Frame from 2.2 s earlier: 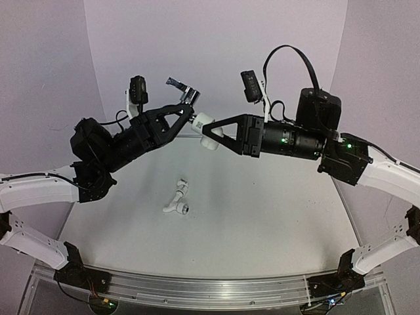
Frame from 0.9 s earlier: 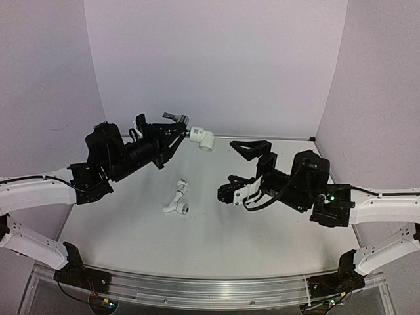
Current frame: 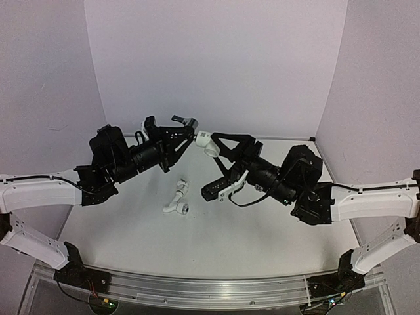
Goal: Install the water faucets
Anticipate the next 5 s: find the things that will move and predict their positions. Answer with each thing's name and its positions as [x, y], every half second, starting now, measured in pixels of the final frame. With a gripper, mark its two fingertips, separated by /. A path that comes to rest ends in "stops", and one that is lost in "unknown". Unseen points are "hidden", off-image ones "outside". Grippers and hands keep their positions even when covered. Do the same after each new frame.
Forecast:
chrome faucet: [184, 131] [186, 127] [192, 131] [191, 135] [185, 138] [185, 143] [188, 146] [191, 146] [194, 143] [196, 138] [198, 140]
white pipe elbow: [209, 142] [211, 139] [216, 146] [216, 151] [210, 150] [209, 151] [212, 154] [215, 156] [217, 156] [218, 152] [220, 151]
robot's left gripper: [192, 136]/[192, 129] [194, 131]/[194, 126] [199, 137]/[200, 133] [201, 142]/[201, 138] [191, 146]/[192, 140] [192, 149]/[193, 143] [195, 152]/[195, 146] [198, 154]/[199, 147] [200, 149]/[201, 143] [201, 146]/[202, 141] [206, 149]/[206, 142]
robot's right gripper: [212, 151]/[213, 136] [211, 147]/[213, 134] [212, 132]/[220, 113] [226, 122]/[238, 101] [239, 170]/[238, 138] [217, 165]/[214, 147] [210, 167]/[205, 154] [209, 161]/[206, 151] [209, 158]/[206, 149] [215, 160]/[210, 140] [219, 163]/[216, 151]

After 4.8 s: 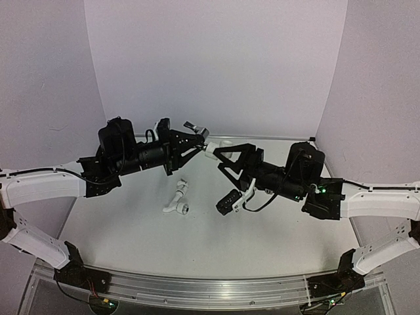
chrome faucet: [196, 138] [202, 142] [204, 149] [204, 152] [203, 152] [197, 146] [186, 133] [185, 126] stops
white pipe elbow: [219, 150] [222, 152] [224, 158] [224, 162] [223, 162] [218, 157] [209, 148] [209, 143] stops
robot's left gripper: [202, 145]/[202, 139] [208, 150]/[208, 143] [210, 155]/[210, 148] [209, 159]/[209, 152] [209, 161]/[209, 154] [204, 156]/[204, 149] [191, 141]/[192, 136] [193, 132]/[193, 129] [196, 131]/[195, 127] stops
robot's right gripper: [219, 166]/[215, 152] [218, 162]/[216, 152] [225, 164]/[222, 150] [227, 167]/[223, 155] [223, 173]/[219, 159] [230, 177]/[223, 157] [228, 142]/[245, 96] [208, 169]/[222, 134] [210, 155]/[221, 136] [216, 134]/[225, 126] [219, 137]/[229, 129]

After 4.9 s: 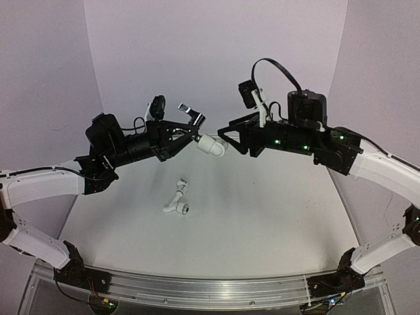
chrome faucet: [189, 125] [184, 122] [183, 125] [185, 131] [189, 141] [192, 145] [193, 144] [193, 143] [190, 144] [185, 144] [184, 142]
white pipe elbow: [213, 145] [208, 141] [206, 143] [206, 147] [209, 156] [211, 162] [211, 162] [211, 160] [209, 160] [206, 159] [205, 156]
robot's left gripper: [196, 132]/[196, 128] [193, 130]/[193, 126] [191, 128]/[191, 123] [190, 140]/[190, 133] [196, 150]/[196, 143] [197, 154]/[197, 148] [198, 151]/[198, 145] [197, 151]/[199, 145] [196, 151]/[198, 145] [190, 151]/[192, 145] [190, 149]/[191, 143]
robot's right gripper: [219, 133]/[229, 126] [223, 163]/[235, 138] [222, 164]/[234, 124] [229, 169]/[230, 140] [215, 164]/[213, 145] [208, 170]/[207, 154] [213, 170]/[211, 153] [209, 173]/[211, 147] [209, 153]/[217, 124] [212, 163]/[222, 118] [202, 186]/[207, 146]

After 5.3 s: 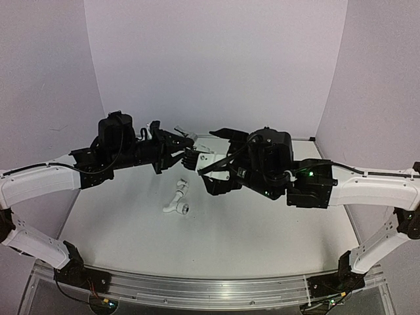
chrome faucet: [185, 141] [184, 139] [183, 138] [185, 138] [188, 140] [191, 140] [194, 140] [196, 138] [197, 137] [197, 144] [199, 156]
white pipe elbow: [205, 155] [208, 151] [211, 148] [213, 148] [214, 152] [216, 152] [218, 152] [219, 150] [220, 150] [225, 154] [230, 163]
robot's left gripper: [191, 148]/[192, 142] [191, 148]/[192, 142] [190, 147]/[192, 141] [195, 149]/[196, 144] [196, 148]/[198, 143] [197, 147]/[197, 140] [201, 148]/[201, 141] [204, 147]/[204, 140] [204, 146]/[204, 139] [191, 139]/[192, 129] [207, 158]/[208, 136]
robot's right gripper: [202, 172]/[212, 134] [204, 155]/[218, 118] [209, 148]/[224, 112] [213, 136]/[230, 102] [226, 139]/[239, 102] [221, 180]/[220, 150] [213, 163]/[212, 146] [213, 153]/[213, 138] [213, 153]/[213, 142] [216, 153]/[219, 139] [218, 169]/[219, 157]

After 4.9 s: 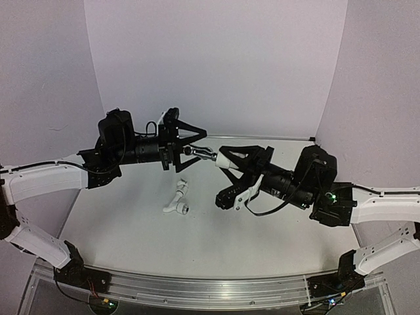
chrome faucet: [201, 153] [196, 164] [198, 162] [197, 158] [192, 164] [191, 157] [188, 158] [193, 148] [195, 155] [196, 160] [195, 159]
white pipe elbow: [230, 161] [228, 169] [231, 167] [229, 162] [224, 166] [224, 163] [221, 166] [226, 157] [229, 161] [229, 166] [227, 166]
robot's left gripper: [203, 154]/[205, 133] [208, 156]/[207, 140] [200, 150]/[197, 133] [201, 161]/[202, 145] [204, 159]/[205, 151] [199, 146]/[197, 142] [195, 146]/[194, 146] [192, 157]/[191, 159] [197, 161]/[197, 159] [204, 163]/[206, 159] [205, 158]/[206, 155]
robot's right gripper: [220, 162]/[221, 150] [217, 171]/[217, 161] [219, 169]/[220, 158] [217, 165]/[217, 156] [213, 168]/[213, 159] [212, 168]/[214, 151] [208, 174]/[209, 156] [213, 163]/[215, 146] [217, 168]/[217, 151] [217, 172]/[216, 158] [217, 169]/[217, 155]

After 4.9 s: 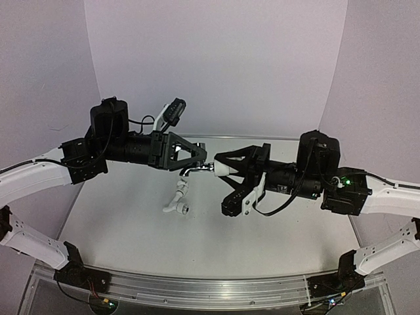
chrome faucet: [196, 161] [192, 153] [188, 149] [182, 151] [189, 149] [196, 152] [198, 153] [202, 154] [202, 156] [200, 157] [199, 154]
white pipe elbow: [228, 167] [224, 163] [218, 162] [211, 164] [218, 162] [225, 165] [227, 167] [230, 168] [230, 168] [229, 168] [226, 165]
robot's left gripper: [205, 158]/[206, 155] [205, 156]/[205, 155] [198, 147]/[198, 148] [193, 149]/[194, 151] [188, 138]/[189, 133] [208, 157]/[209, 150] [210, 155]/[210, 148] [213, 158]/[213, 150] stops
robot's right gripper: [217, 171]/[216, 158] [215, 169]/[216, 154] [206, 167]/[209, 150] [204, 153]/[212, 136] [240, 168]/[249, 123] [235, 170]/[238, 138] [230, 170]/[231, 150] [227, 173]/[227, 158] [227, 182]/[226, 167] [224, 155]/[229, 129] [223, 149]/[231, 108]

